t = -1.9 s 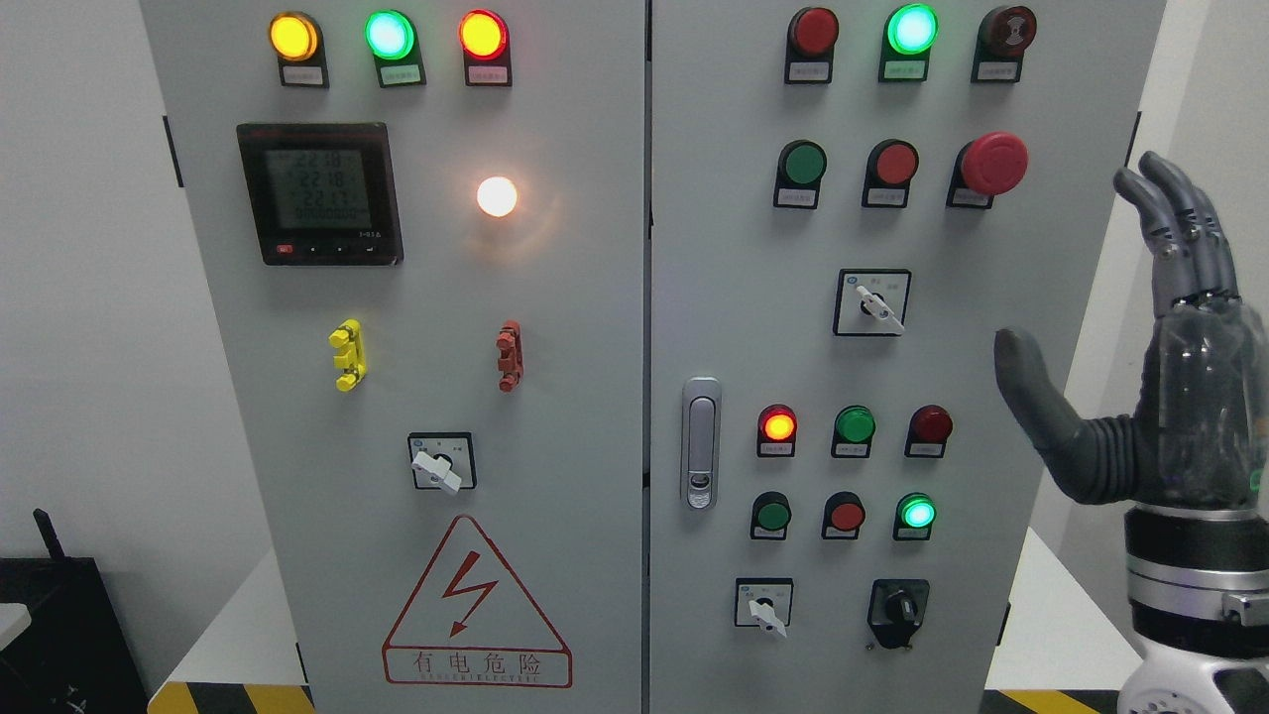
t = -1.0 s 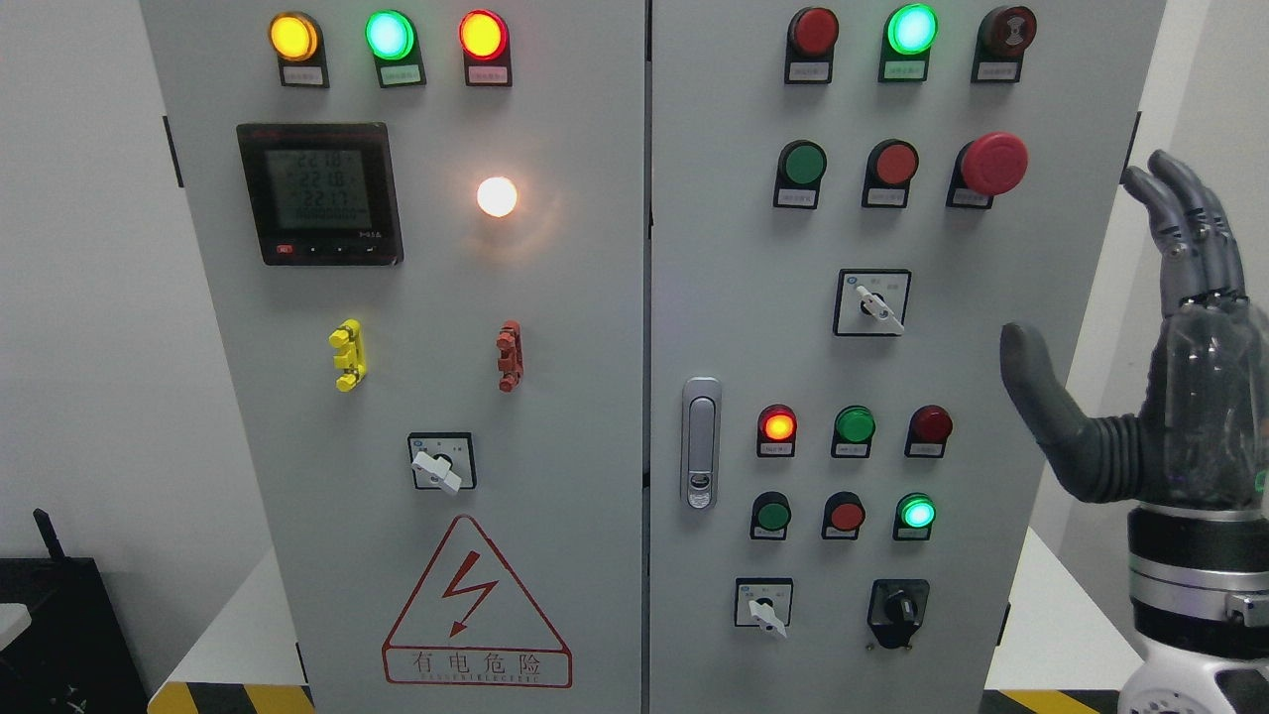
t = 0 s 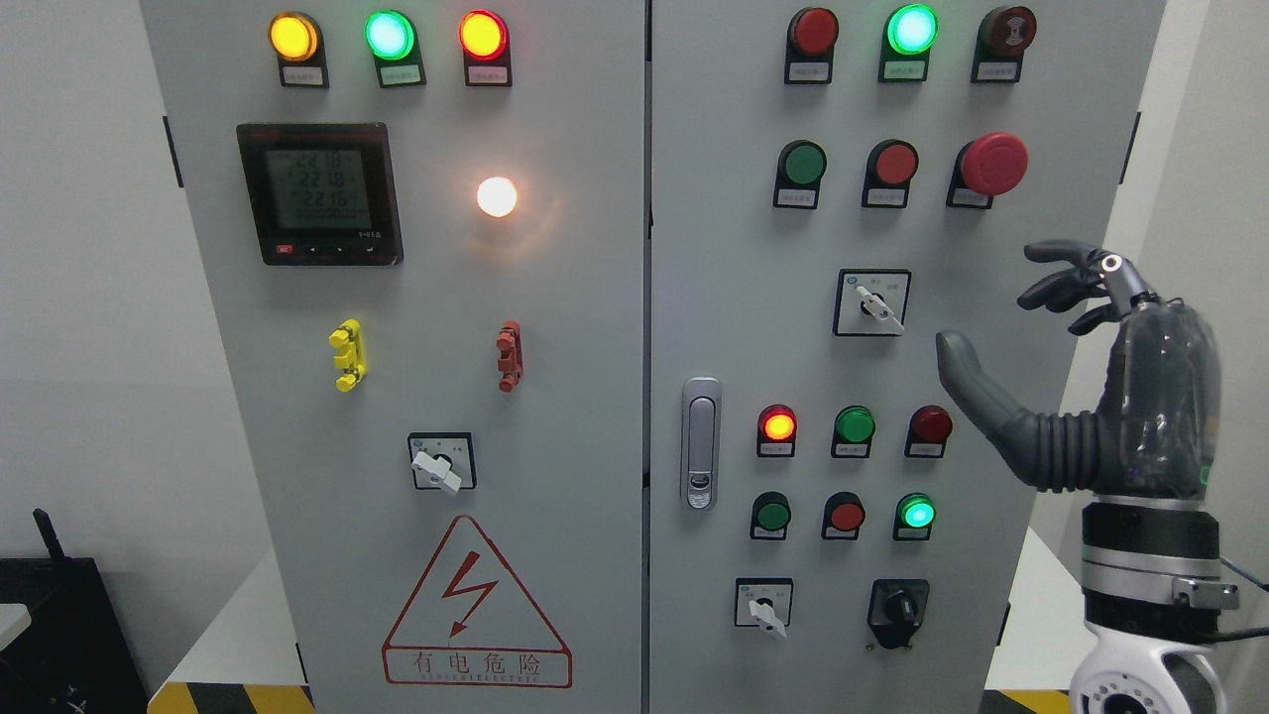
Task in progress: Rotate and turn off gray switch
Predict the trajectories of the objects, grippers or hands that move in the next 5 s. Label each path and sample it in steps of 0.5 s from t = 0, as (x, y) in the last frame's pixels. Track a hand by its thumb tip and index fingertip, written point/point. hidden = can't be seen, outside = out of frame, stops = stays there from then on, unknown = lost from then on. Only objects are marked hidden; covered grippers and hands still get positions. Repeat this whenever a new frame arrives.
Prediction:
gray robot hand: (948, 335)/(1025, 250) (910, 342)/(977, 295) (891, 337)/(955, 307) (882, 329)/(941, 311) (871, 326)/(929, 313) (863, 321)/(919, 312) (860, 316)/(915, 312) stops

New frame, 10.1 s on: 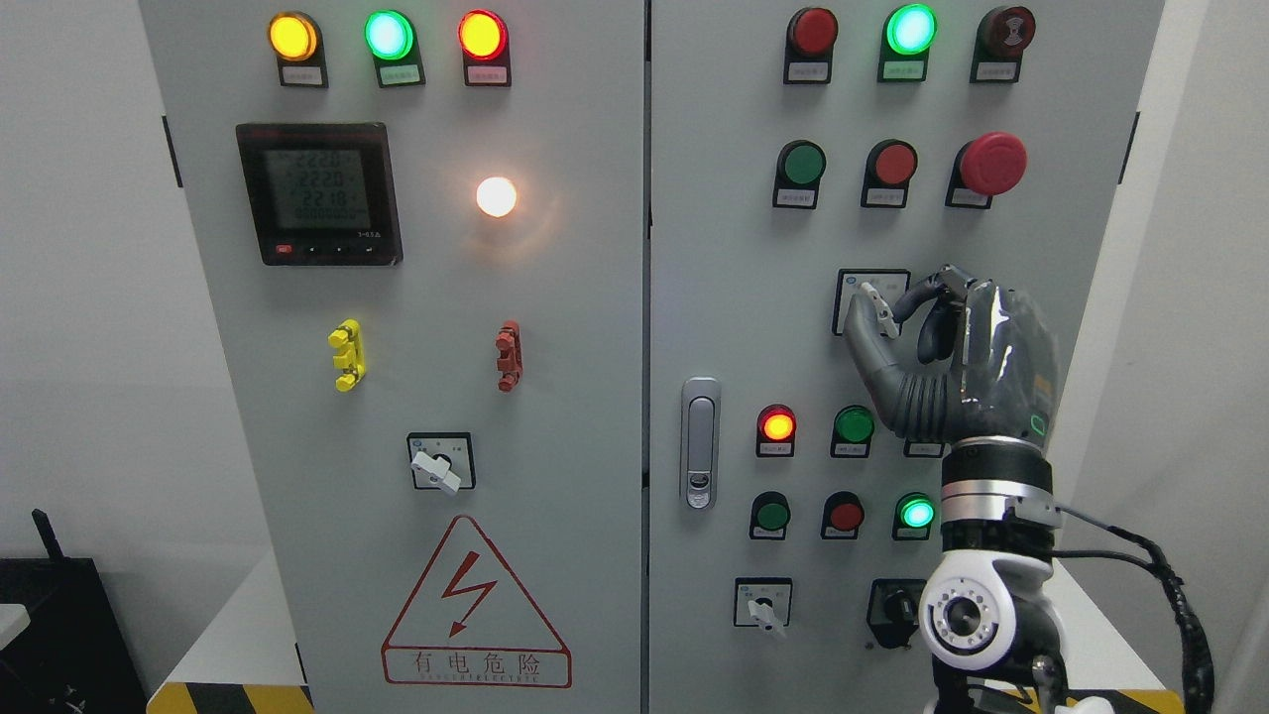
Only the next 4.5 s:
gray robot hand: (859, 296)/(892, 317) (861, 296)/(892, 319) (869, 290)/(890, 325) (870, 290)/(890, 325) (866, 289)/(892, 321) (863, 288)/(894, 317) (859, 288)/(896, 313) (863, 325)/(901, 323) (869, 371)/(904, 335) (898, 442)/(935, 352)

